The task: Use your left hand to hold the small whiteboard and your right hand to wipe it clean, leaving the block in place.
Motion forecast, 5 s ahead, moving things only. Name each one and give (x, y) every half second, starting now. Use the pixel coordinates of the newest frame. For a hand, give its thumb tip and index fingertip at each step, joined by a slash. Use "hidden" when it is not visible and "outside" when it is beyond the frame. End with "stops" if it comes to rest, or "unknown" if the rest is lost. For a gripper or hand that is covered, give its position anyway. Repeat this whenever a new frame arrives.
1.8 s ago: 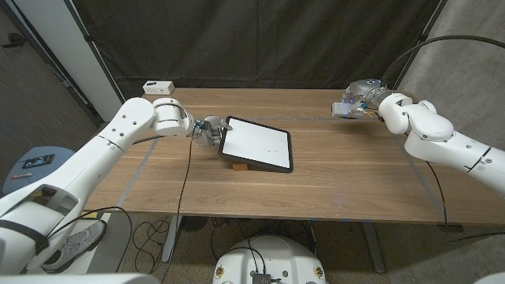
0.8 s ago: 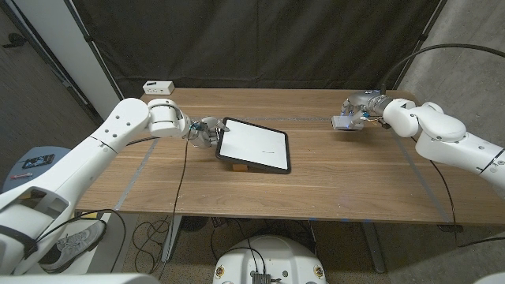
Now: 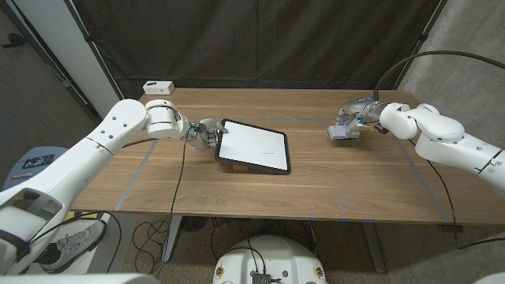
gray whiteboard eraser: (343, 133) (342, 137) (341, 142) (340, 144) (339, 146) stops
left robot hand: (228, 132)/(228, 133) (227, 134)/(226, 135) (225, 136)/(224, 136) (222, 135)/(223, 137) (220, 135)/(222, 138) (219, 135)/(222, 138) (220, 136)/(222, 138) (219, 135)/(221, 138) (216, 132)/(218, 136) (212, 126)/(214, 134) (208, 121)/(210, 131)
right robot hand: (346, 135)/(337, 125) (345, 140)/(335, 131) (343, 145)/(334, 135) (342, 147)/(333, 137) (341, 149)/(332, 139) (340, 150)/(330, 140) (339, 151)/(329, 140) (337, 154)/(327, 140) (335, 154)/(327, 138) (334, 150)/(327, 135) (332, 147)/(327, 132)

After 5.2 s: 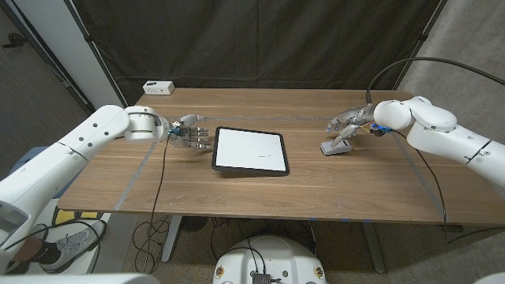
left robot hand: (207, 118)/(208, 130) (207, 115)/(207, 125) (208, 112)/(206, 120) (208, 109)/(205, 116) (203, 105)/(201, 111) (202, 101)/(200, 107) (203, 97)/(202, 103) (203, 93)/(203, 100) (203, 92)/(203, 99) (202, 91)/(203, 97) (201, 89)/(204, 95)
right robot hand: (331, 146)/(327, 131) (330, 140)/(327, 126) (328, 135)/(327, 121) (327, 128)/(328, 114) (327, 115)/(330, 105) (331, 112)/(334, 99) (339, 114)/(338, 96) (344, 116)/(341, 94) (341, 113)/(343, 97) stops

